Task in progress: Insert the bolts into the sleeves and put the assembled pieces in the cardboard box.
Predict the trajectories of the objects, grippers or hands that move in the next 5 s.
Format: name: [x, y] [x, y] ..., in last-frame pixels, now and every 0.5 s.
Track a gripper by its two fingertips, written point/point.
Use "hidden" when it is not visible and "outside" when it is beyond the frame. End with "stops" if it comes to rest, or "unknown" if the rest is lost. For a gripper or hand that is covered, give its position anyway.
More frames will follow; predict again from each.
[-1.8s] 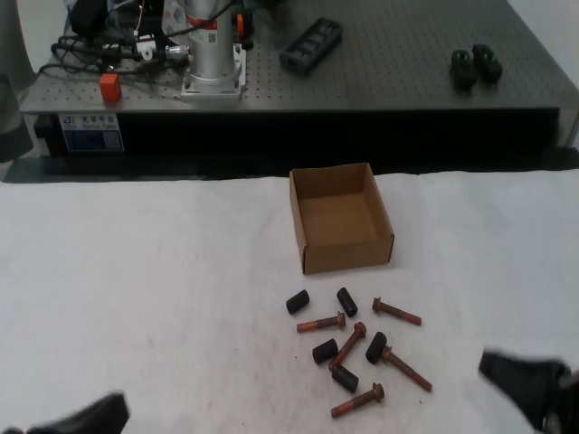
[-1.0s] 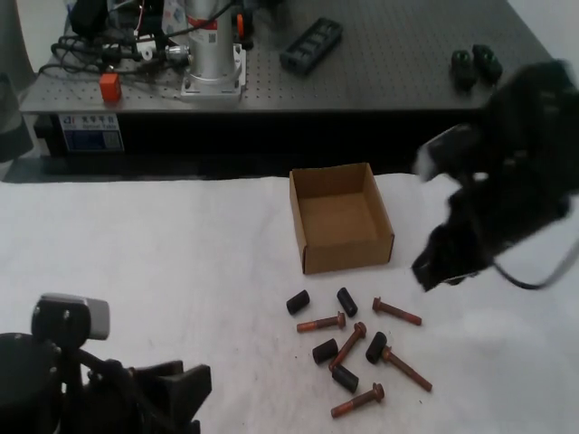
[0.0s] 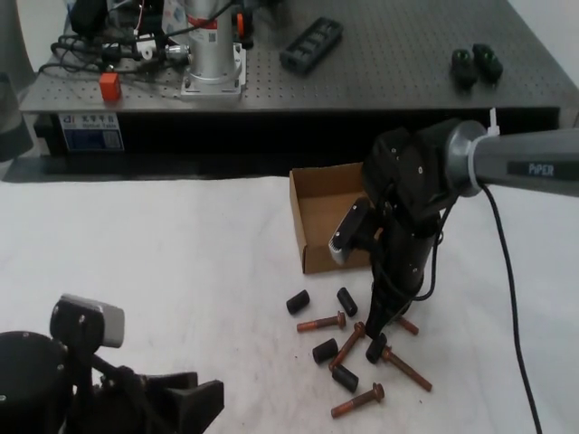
rusty bolt: [398, 318] [435, 330] [464, 342] [466, 353] [466, 353] [437, 222] [408, 92] [364, 151] [359, 174] [345, 205] [334, 212]
black sleeve: [298, 302] [298, 302] [298, 302] [298, 303] [299, 306] [319, 279] [339, 253] [341, 223] [347, 238] [342, 224] [338, 196]
left gripper: [222, 393]/[194, 380] [269, 335]/[245, 323] [309, 293]/[287, 282] [314, 315]/[293, 300] [305, 317]/[294, 305] [327, 290]/[318, 277] [348, 263]/[341, 249] [355, 241]/[345, 220] [359, 253]/[352, 234] [354, 237]/[346, 219] [349, 205]/[341, 190]
right gripper: [388, 318]/[396, 309] [423, 324]/[432, 314] [451, 331]/[462, 320] [451, 342]/[462, 330] [451, 342]/[462, 330] [428, 207]/[439, 197] [404, 72]/[416, 63] [358, 129]/[370, 121] [353, 154]/[365, 145] [372, 156]/[384, 142] [413, 181]/[423, 164]

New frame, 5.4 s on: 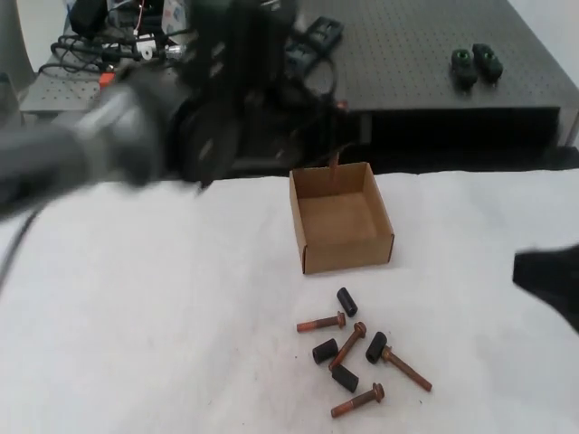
rusty bolt: [337, 140] [359, 195] [369, 220] [370, 222] [370, 222] [370, 222] [370, 222] [370, 222] [370, 222] [370, 222] hidden
rusty bolt: [406, 369] [406, 369] [406, 369] [405, 369] [404, 370] [439, 369] [473, 368] [458, 235] [415, 159] [386, 188] [366, 185]
black sleeve: [339, 125] [364, 201] [367, 214] [368, 218] [368, 218] [368, 218] [368, 218] [368, 218] [368, 218] [368, 218] hidden
black sleeve: [325, 351] [325, 351] [325, 351] [325, 351] [325, 351] [325, 351] [325, 351] [350, 299] [371, 255] [373, 243] [362, 194]
left gripper: [346, 129]/[335, 122] [366, 188]/[354, 183] [368, 186]/[336, 183] [337, 207]/[303, 199] [299, 238]/[268, 223] [310, 289]/[289, 274] [322, 340]/[309, 325] [356, 309]/[348, 295] [379, 268]/[372, 251] [381, 255]/[374, 238] [368, 202]/[360, 190]
right gripper: [515, 272]/[520, 259] [531, 309]/[536, 297] [496, 340]/[520, 306] [444, 355]/[465, 328] [391, 366]/[404, 354] [426, 367]/[438, 355] [462, 368]/[473, 357] [449, 232]/[461, 221] [407, 153]/[418, 144] [377, 181]/[389, 172] [400, 214]/[410, 202]

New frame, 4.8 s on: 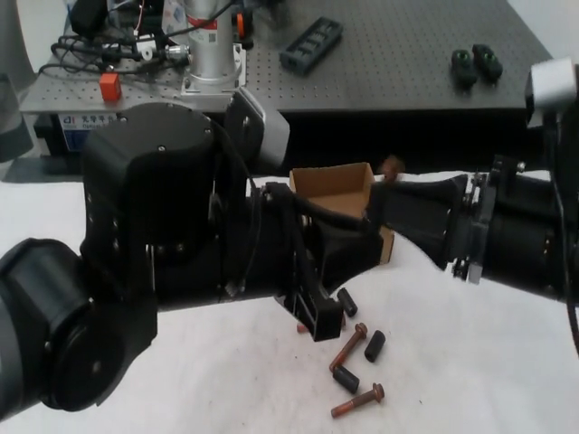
rusty bolt: [380, 213] [346, 143] [354, 208] [348, 223] [349, 223] [350, 223] [350, 223] hidden hidden [350, 223] [350, 223]
rusty bolt: [322, 323] [322, 323] [322, 323] [322, 323] [322, 323] [322, 323] [322, 322] [321, 320] [324, 287] [334, 208] [346, 177]
black sleeve: [372, 238] [348, 129] [356, 197] [346, 220] [346, 220] [347, 220] [347, 220] hidden hidden [347, 220] [347, 220]
black sleeve: [346, 302] [346, 302] [346, 302] [346, 302] [357, 285] [367, 269] [393, 263] [440, 276] [456, 293] [425, 317] [375, 290]
left gripper: [378, 249]/[371, 232] [354, 133]/[343, 126] [362, 200]/[349, 195] [335, 174]/[308, 166] [324, 213]/[297, 206] [312, 252]/[287, 246] [310, 286]/[289, 278] [320, 310]/[310, 299] [331, 290]/[327, 277] [344, 202]/[338, 191] [356, 166]/[351, 156]
right gripper: [371, 203]/[383, 193] [443, 229]/[451, 215] [470, 300]/[477, 288] [416, 309]/[440, 278] [398, 292]/[416, 269] [379, 274]/[392, 259] [387, 269]/[397, 258] [435, 280]/[445, 269] [451, 301]/[460, 289] [419, 333]/[427, 323] [367, 309]/[376, 299]

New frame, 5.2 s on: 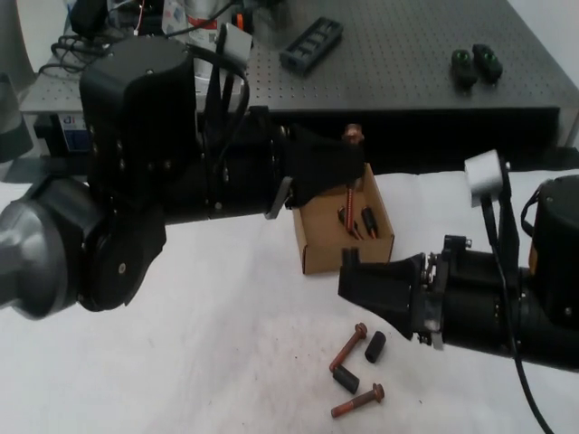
rusty bolt: [351, 177] [354, 183] [363, 175] [391, 128] hidden hidden hidden hidden [341, 227] hidden hidden
rusty bolt: [358, 401] [358, 401] [358, 401] [358, 401] [358, 401] [358, 401] [359, 405] [358, 400] [303, 322] [225, 289] [232, 283]
black sleeve: [350, 265] [353, 233] [363, 188] [391, 114] hidden hidden hidden hidden [339, 223] hidden hidden
left gripper: [361, 165]/[356, 156] [364, 168]/[359, 158] [363, 184]/[357, 172] [353, 247]/[341, 232] [362, 314]/[350, 294] [372, 381]/[360, 355] [374, 419]/[365, 397] [367, 405]/[362, 393] [313, 314]/[305, 305] [238, 275]/[228, 267] [246, 270]/[236, 261]
right gripper: [341, 285]/[350, 275] [342, 253]/[352, 243] [351, 208]/[361, 198] [384, 130]/[395, 119] [397, 143]/[408, 125] [409, 155]/[421, 132] [420, 173]/[435, 146] [432, 185]/[452, 158] [414, 241]/[428, 207] [356, 372]/[372, 355] [344, 373]/[358, 362]

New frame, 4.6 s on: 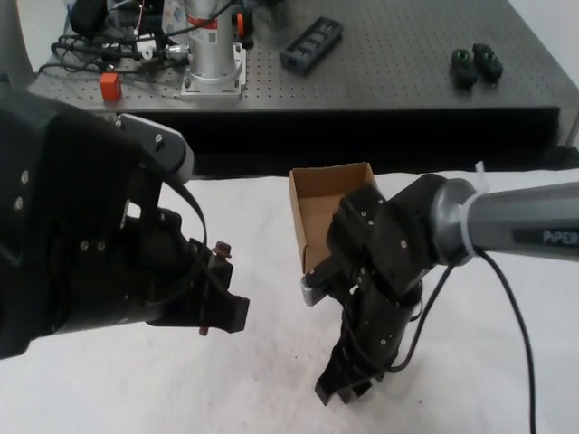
rusty bolt: [213, 288] [237, 281] [302, 234] [329, 215] [332, 226] [369, 197] [347, 185] hidden hidden [337, 205] [337, 205]
rusty bolt: hidden hidden [348, 346] [348, 346] [348, 346] [348, 346] [348, 346] [348, 346] [344, 339] [273, 328] [204, 330]
black sleeve: [344, 379] hidden [341, 324] [336, 305] [335, 276] [370, 196] [345, 173] hidden hidden [332, 201] [332, 201]
left gripper: [226, 275]/[215, 267] [252, 269]/[242, 259] [314, 219]/[306, 210] [339, 197]/[333, 188] [343, 209]/[337, 200] [349, 234]/[342, 224] [346, 316]/[320, 318] [362, 339]/[342, 331] [352, 341]/[343, 333] [281, 328]/[272, 320] [214, 320]/[204, 314]
right gripper: [345, 397]/[362, 385] [344, 367]/[357, 356] [336, 345]/[347, 333] [328, 318]/[337, 306] [326, 289]/[336, 276] [361, 203]/[372, 192] [340, 178]/[350, 168] [331, 185]/[350, 172] [354, 139]/[382, 140] [388, 231]/[413, 227] [355, 339]/[392, 343]

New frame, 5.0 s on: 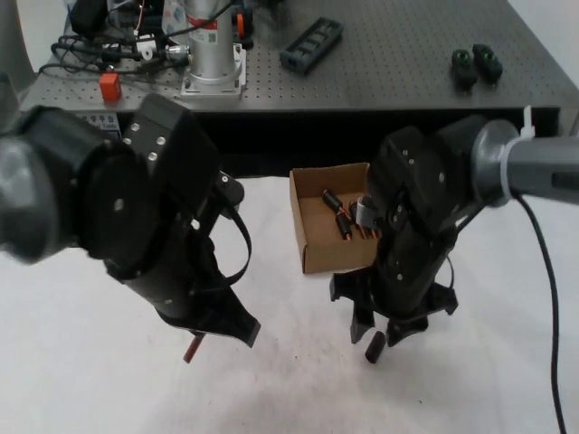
rusty bolt: [204, 330] [200, 330] [210, 333] [288, 241] [341, 193] [351, 201] [354, 210] [356, 229] [347, 190] [322, 225] [312, 237]
black sleeve: [375, 346] [375, 346] [373, 348] [370, 365] [359, 338] [348, 269] [355, 241] [356, 215] [347, 179] [320, 220] [311, 234]
left gripper: [214, 320]/[204, 314] [211, 320]/[200, 314] [221, 322]/[210, 316] [299, 224]/[291, 215] [353, 172]/[347, 161] [364, 178]/[358, 168] [368, 186]/[362, 175] [363, 217]/[355, 204] [312, 248]/[297, 236] [246, 337]/[241, 310] [173, 377]/[168, 360]
right gripper: [355, 339]/[392, 343] [356, 350]/[389, 355] [366, 356]/[379, 359] [362, 378]/[373, 371] [349, 354]/[360, 341] [336, 284]/[347, 272] [343, 254]/[354, 243] [346, 223]/[358, 213] [340, 184]/[351, 175] [339, 178]/[358, 169] [422, 233]/[432, 220]

